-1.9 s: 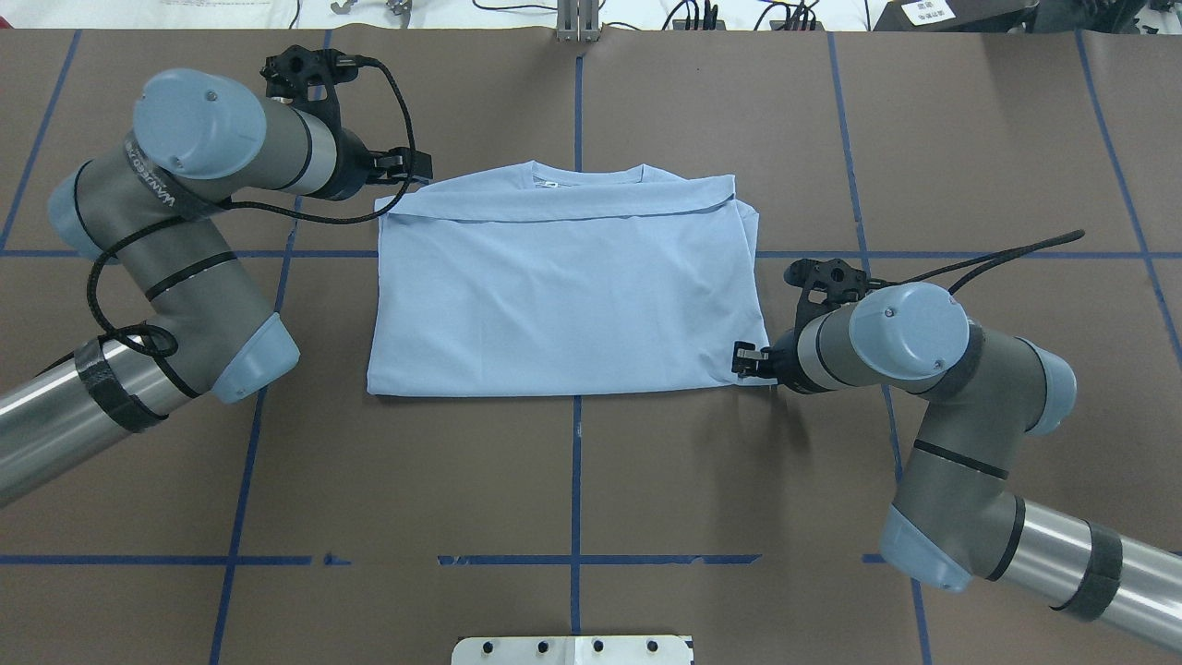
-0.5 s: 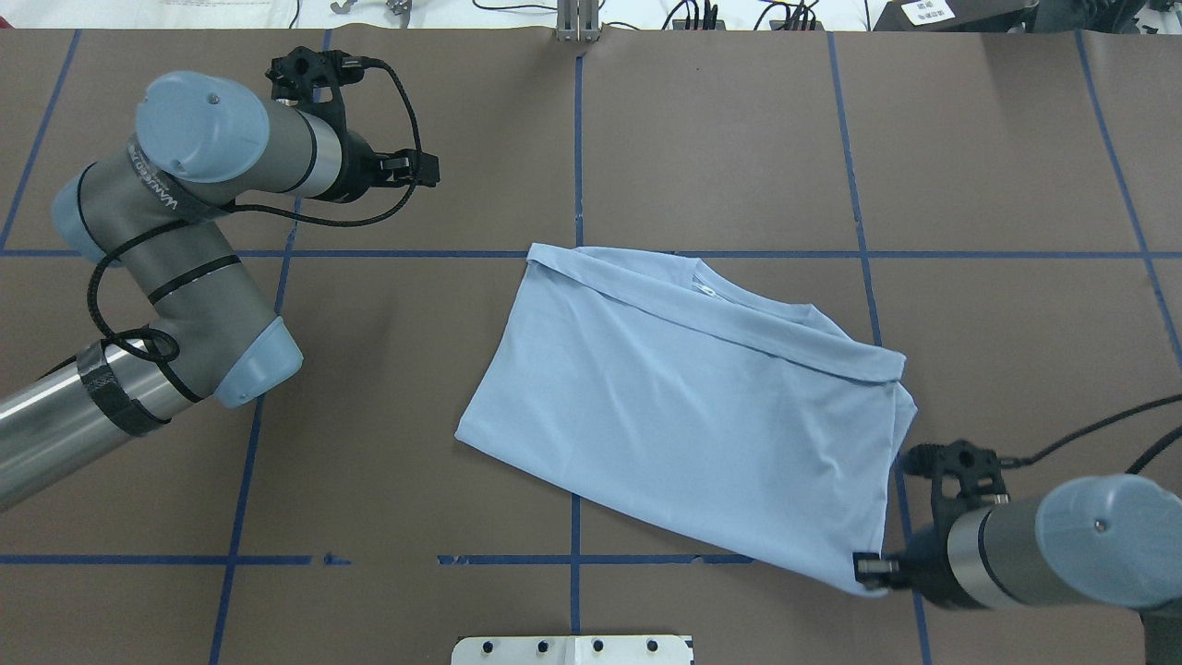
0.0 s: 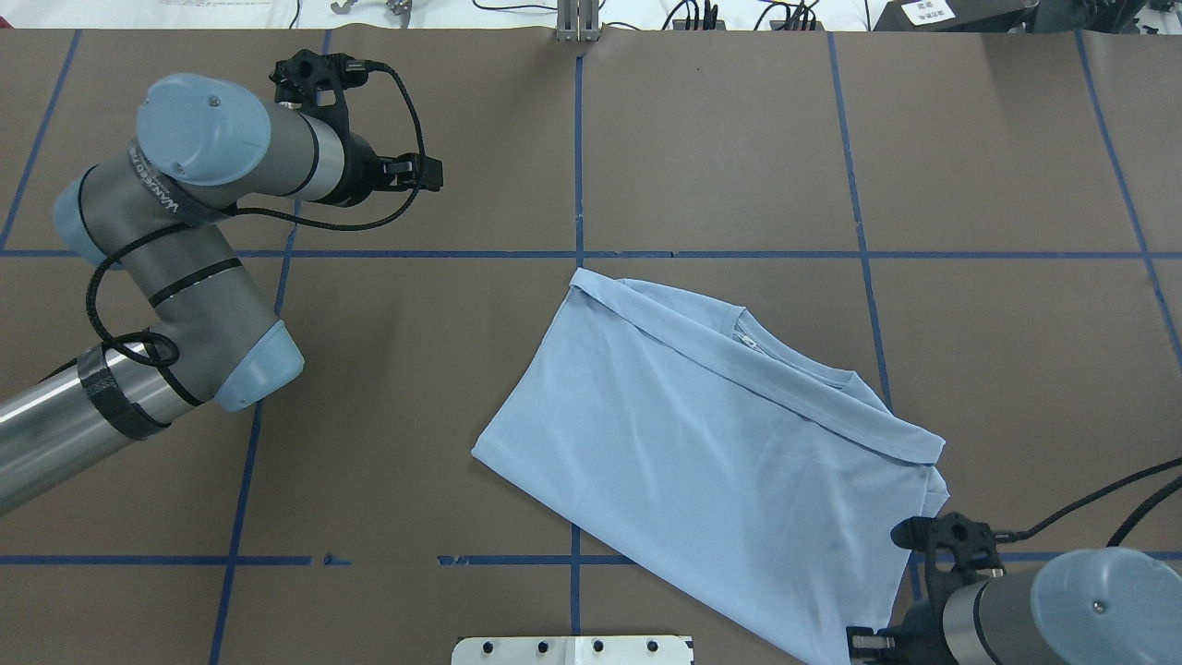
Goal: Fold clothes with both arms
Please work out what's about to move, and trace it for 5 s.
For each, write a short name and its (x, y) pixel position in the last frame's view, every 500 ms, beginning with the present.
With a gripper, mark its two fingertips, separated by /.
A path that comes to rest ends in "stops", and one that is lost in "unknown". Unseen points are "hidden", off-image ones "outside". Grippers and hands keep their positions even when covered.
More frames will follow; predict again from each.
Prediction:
light blue T-shirt: (720, 460) (720, 460) (720, 460) (720, 460) (720, 460) (720, 460) (706, 450) (654, 415) (611, 376) (592, 342) (588, 330)
robot's left gripper: (370, 188)/(436, 183) (404, 269)/(468, 258) (446, 398)/(509, 370) (452, 459)/(514, 425) (459, 471)/(518, 439) (484, 462)/(514, 446) (495, 442)/(495, 442) (447, 346)/(448, 346) (442, 231)/(442, 231) (482, 163)/(483, 163) (485, 148)/(497, 145)
robot's right gripper: (859, 660)/(877, 662) (820, 477)/(885, 491) (801, 339)/(870, 354) (788, 312)/(861, 323) (776, 302)/(850, 315) stops

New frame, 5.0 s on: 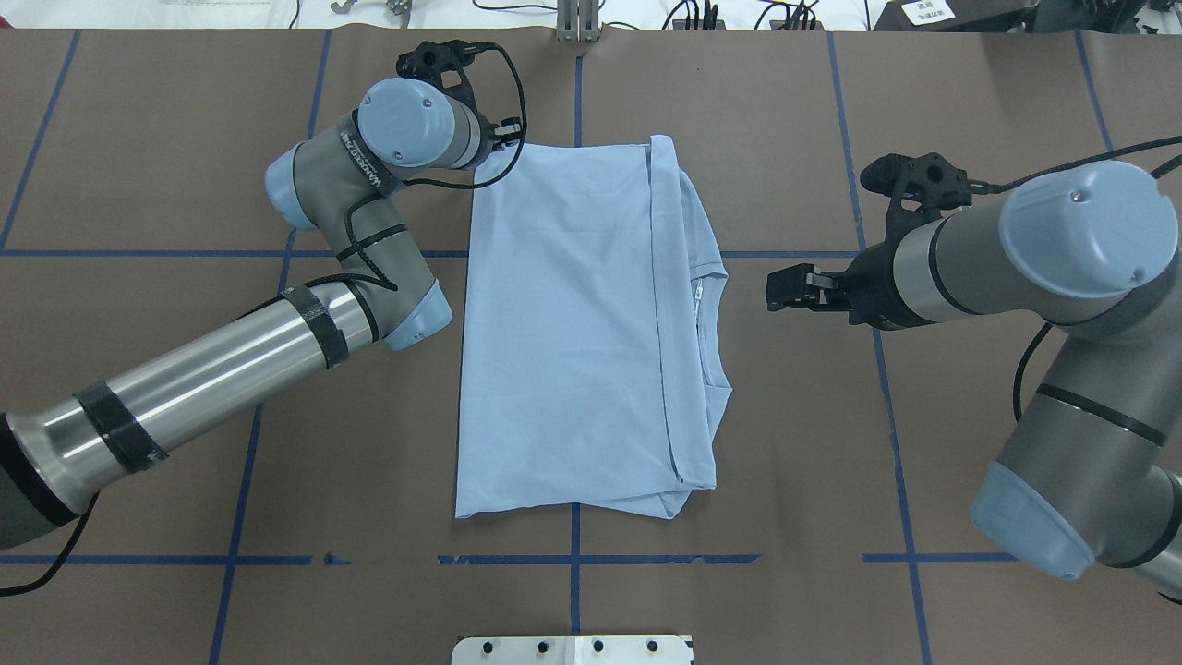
robot's left gripper: (481, 147)/(499, 142) (439, 151)/(499, 140) (395, 169)/(461, 165) (393, 177)/(460, 173) (395, 183)/(461, 180) (396, 187)/(462, 184) stops
robot's right gripper: (772, 303)/(846, 315) (736, 312)/(812, 320) (665, 352)/(738, 346) (633, 432)/(701, 408) (631, 469)/(679, 442) (649, 476)/(690, 449) (662, 476)/(696, 454) (678, 466)/(682, 464) (680, 468)/(684, 465) (668, 481)/(693, 464) (674, 488)/(699, 471)

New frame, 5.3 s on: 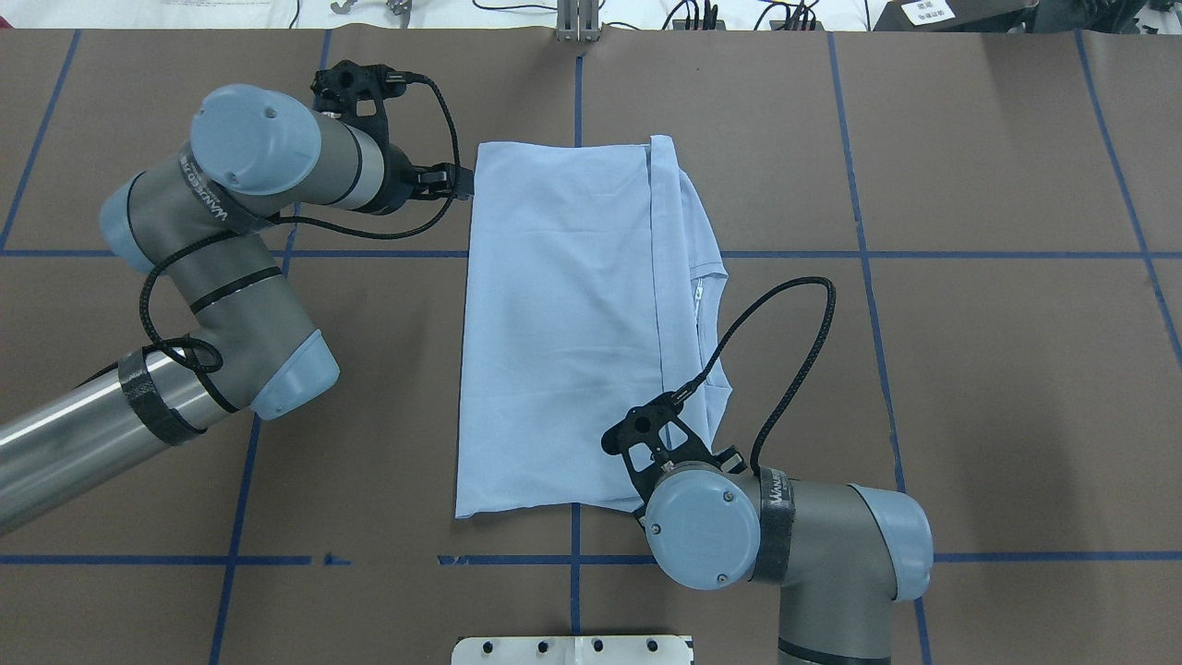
light blue T-shirt: (587, 329) (587, 329) (601, 336) (626, 356) (633, 362) stops
robot's left gripper: (397, 195)/(464, 191) (398, 194)/(464, 191) (398, 196)/(465, 193) (399, 199)/(464, 196) (404, 196)/(468, 194) (410, 199)/(475, 196) (424, 189)/(490, 187) (431, 184)/(497, 182) stops
robot's right gripper: (680, 485)/(695, 475) (692, 466)/(693, 465) (744, 471)/(746, 471) (798, 500)/(804, 499) (742, 446)/(798, 437) (699, 393)/(772, 378) (703, 372)/(771, 351) (719, 403)/(784, 383) (742, 424)/(809, 403) (748, 431)/(815, 409) (746, 438)/(812, 415)

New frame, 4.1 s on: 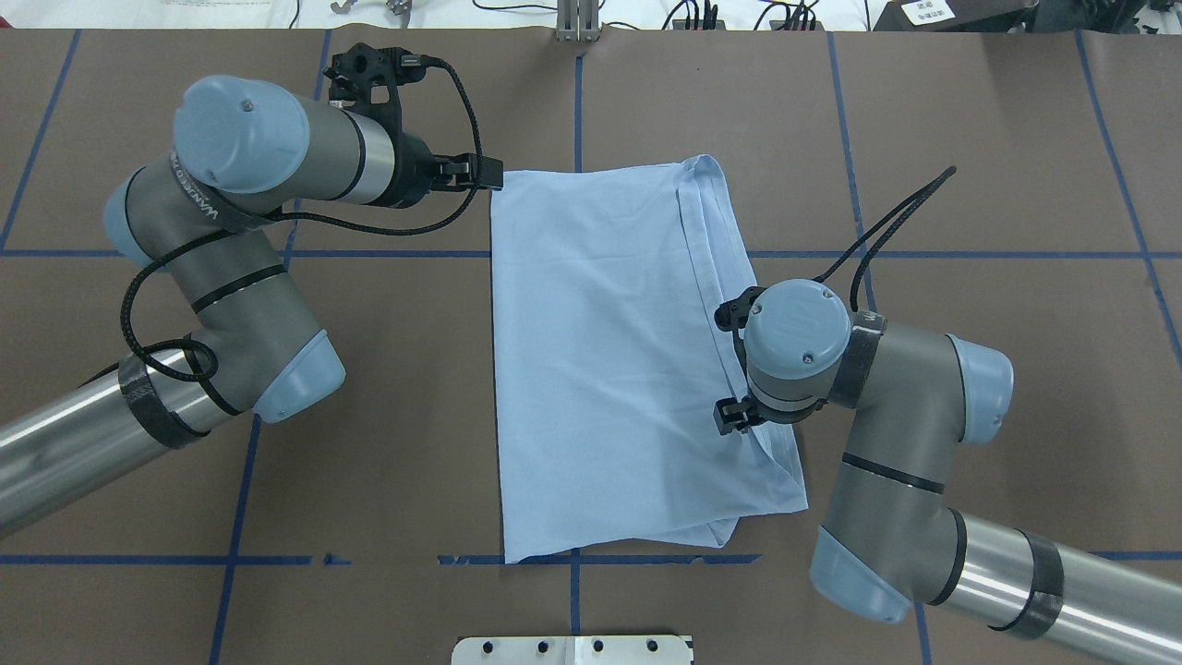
robot's left gripper: (432, 183)/(498, 181) (432, 183)/(498, 181) (436, 181)/(501, 179) (438, 181)/(503, 179) (439, 181)/(504, 178) (438, 181)/(504, 179) (437, 192)/(502, 188) (455, 323)/(518, 295) (476, 485)/(540, 446) (493, 552)/(555, 514) (500, 562)/(557, 528)
robot's right gripper: (744, 425)/(811, 404) (748, 433)/(815, 411) (747, 438)/(813, 415) (755, 428)/(821, 404) (782, 404)/(847, 379) (787, 364)/(853, 340) (736, 326)/(804, 304) (717, 333)/(788, 316) (708, 341)/(784, 336) stops

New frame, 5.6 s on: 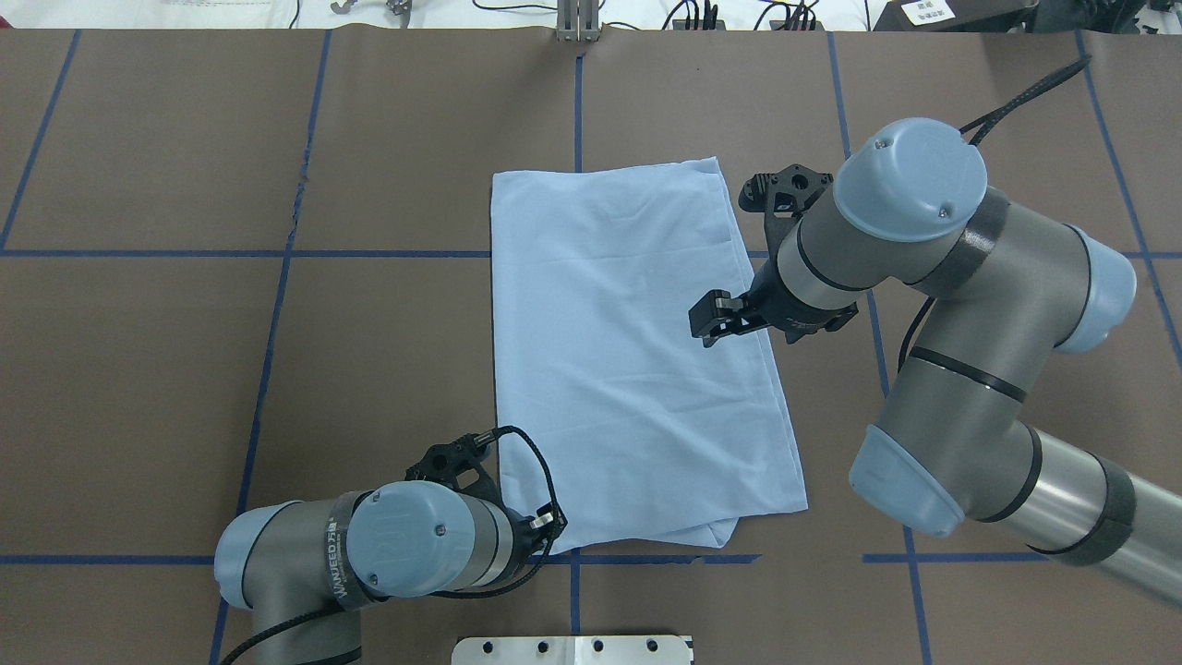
robot's left gripper: (521, 553)/(544, 539) (529, 544)/(531, 543) (516, 544)/(519, 543) (516, 546)/(518, 545) (522, 549)/(525, 548) stops
robot's right gripper: (708, 340)/(784, 336) (709, 340)/(785, 337) (690, 381)/(767, 391) (664, 452)/(736, 479) (666, 490)/(734, 523) (682, 506)/(750, 537) (688, 517)/(756, 547) (686, 522)/(754, 552) (689, 525)/(744, 549) (690, 526)/(738, 546) (704, 528)/(710, 530)

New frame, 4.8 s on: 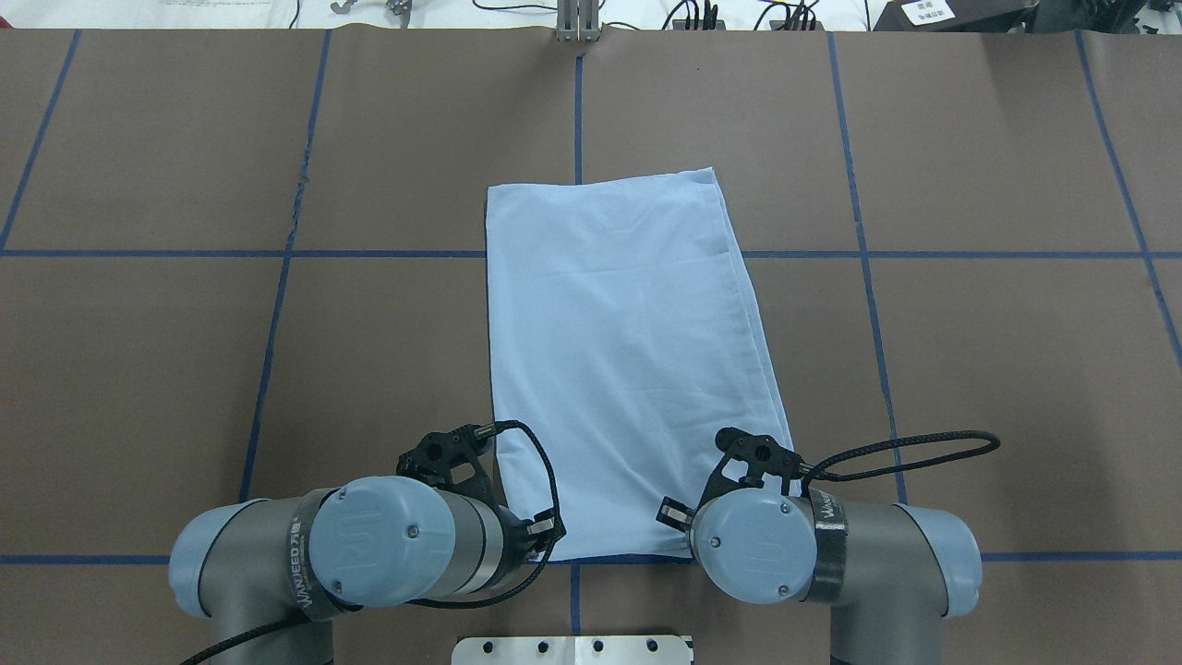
light blue T-shirt: (630, 371) (620, 386) (610, 401) (600, 416) (595, 400) (591, 384) (592, 350) (593, 320) stops
robot's left gripper: (530, 548)/(532, 547) (531, 548)/(534, 547) (518, 548)/(520, 547) (494, 600)/(497, 599) (485, 609)/(487, 608) (483, 457)/(486, 456) (486, 343)/(488, 343) (467, 224)/(472, 222) (420, 170)/(476, 150) (393, 166)/(455, 147) (384, 167)/(446, 150)
robot's right gripper: (701, 528)/(719, 536) (698, 524)/(702, 526) (679, 518)/(684, 520) (664, 542)/(669, 544) (648, 552)/(652, 554) (639, 436)/(644, 438) (627, 329)/(631, 331) (644, 232)/(651, 235) (643, 168)/(695, 192) (631, 200)/(693, 223) (630, 253)/(694, 258)

